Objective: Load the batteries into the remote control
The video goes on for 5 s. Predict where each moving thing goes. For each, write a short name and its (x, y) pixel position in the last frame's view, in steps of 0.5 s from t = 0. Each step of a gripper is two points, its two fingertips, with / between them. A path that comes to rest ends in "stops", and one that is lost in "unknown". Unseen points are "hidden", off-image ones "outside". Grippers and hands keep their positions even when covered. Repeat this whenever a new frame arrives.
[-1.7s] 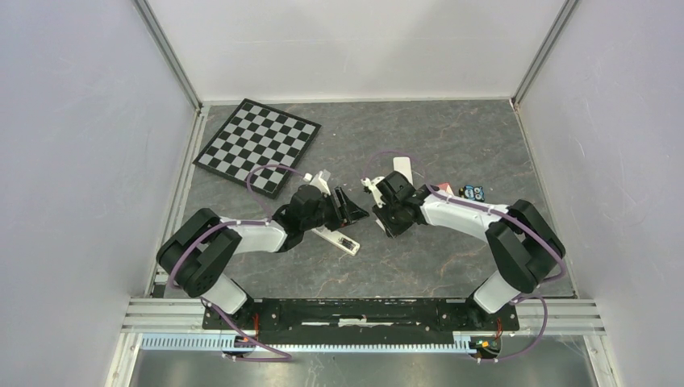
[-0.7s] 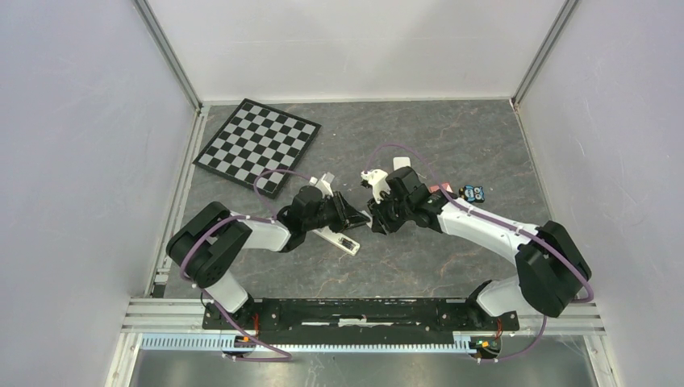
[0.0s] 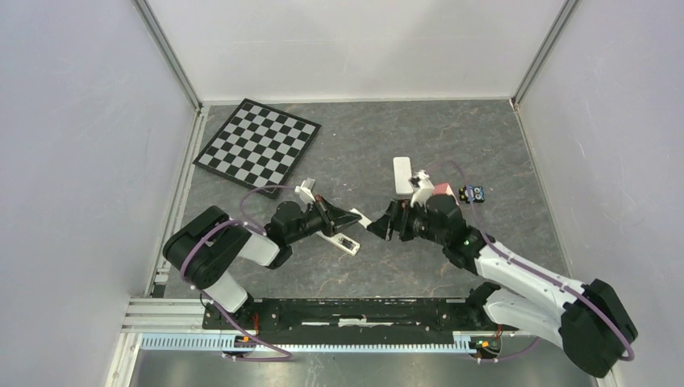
small white battery cover: (361, 218) (358, 208) (356, 202) (356, 221) (355, 248) (357, 252) (353, 242) (349, 237) stops
robot's left gripper: (361, 215)/(361, 215) (358, 203)/(358, 203) (358, 200)/(358, 200) (345, 216)/(355, 204) (299, 228)/(319, 216) (298, 229)/(318, 217) (295, 227)/(314, 215) (298, 232)/(312, 224) (300, 238)/(313, 231) stops
robot's right gripper: (368, 227)/(386, 224) (368, 207)/(375, 212) (362, 206)/(363, 207) (360, 222)/(360, 222) (356, 258)/(356, 258) (360, 252)/(360, 252) (355, 252)/(355, 252) (351, 236)/(351, 236) stops

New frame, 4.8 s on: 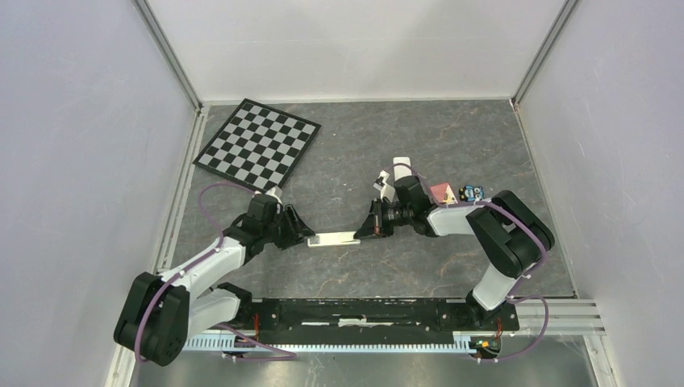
white remote control: (333, 238) (333, 238) (333, 238) (333, 238) (333, 239) (333, 241) (333, 241) (333, 241) (327, 243) (310, 250) (302, 255)
small white battery cover: (346, 237) (346, 237) (346, 237) (346, 237) (346, 238) (346, 238) (346, 238) (346, 238) (340, 240) (323, 244) (315, 250)
robot's right gripper: (355, 237)/(355, 237) (355, 236)/(357, 237) (356, 233)/(364, 233) (352, 235)/(365, 233) (355, 234)/(361, 233) (357, 234)/(359, 233) (357, 233)/(359, 233) (354, 234)/(356, 234) (352, 233)/(354, 233) (325, 239)/(327, 239) (336, 256)/(348, 254)

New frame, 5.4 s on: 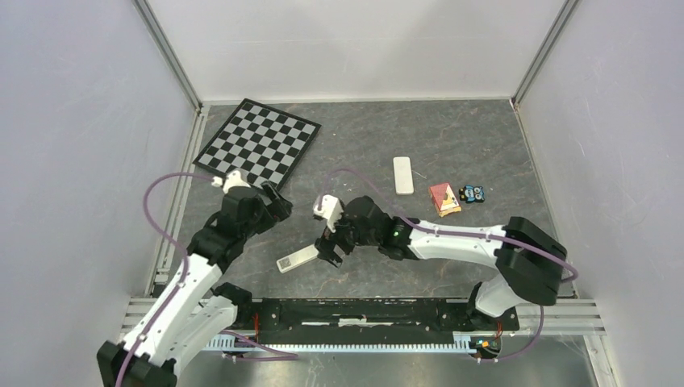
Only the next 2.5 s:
white remote control: (302, 255) (302, 251) (308, 240) (368, 194) (374, 189) (374, 189)
small white battery cover: (315, 250) (315, 248) (320, 242) (372, 205) (377, 201) (377, 201)
robot's left gripper: (265, 218)/(288, 204) (219, 212)/(245, 194) (214, 214)/(241, 197) (227, 216)/(255, 203) (245, 217)/(273, 207) (229, 219)/(258, 209)
robot's right gripper: (318, 255)/(330, 228) (313, 267)/(310, 240) (307, 239)/(308, 233) (363, 185)/(372, 182) (366, 188)/(383, 184) (382, 177)/(411, 172)

